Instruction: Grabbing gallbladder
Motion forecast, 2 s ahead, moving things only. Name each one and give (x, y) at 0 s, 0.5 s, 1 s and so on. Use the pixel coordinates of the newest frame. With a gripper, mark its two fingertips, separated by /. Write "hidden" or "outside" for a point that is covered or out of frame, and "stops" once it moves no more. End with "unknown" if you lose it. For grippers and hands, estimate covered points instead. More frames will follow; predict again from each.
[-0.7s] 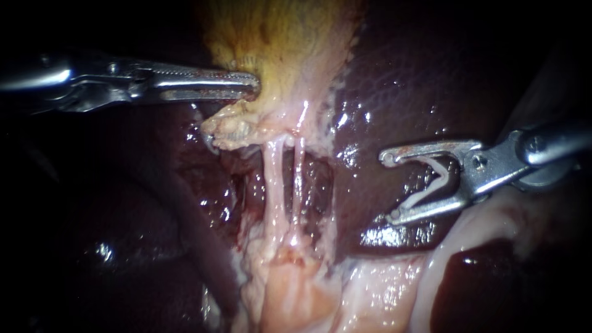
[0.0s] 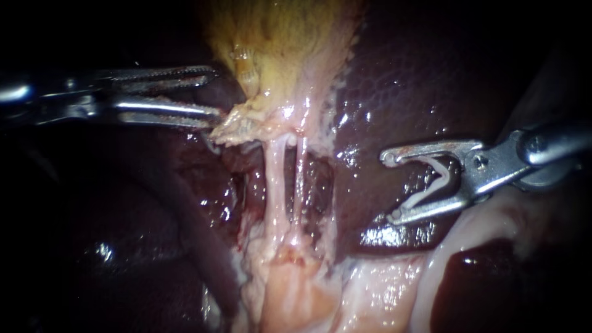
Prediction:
left gripper: (216, 72)/(226, 117) (213, 85)/(220, 142) (249, 94)/(259, 147) (252, 105)/(257, 133) (254, 114)/(256, 122)

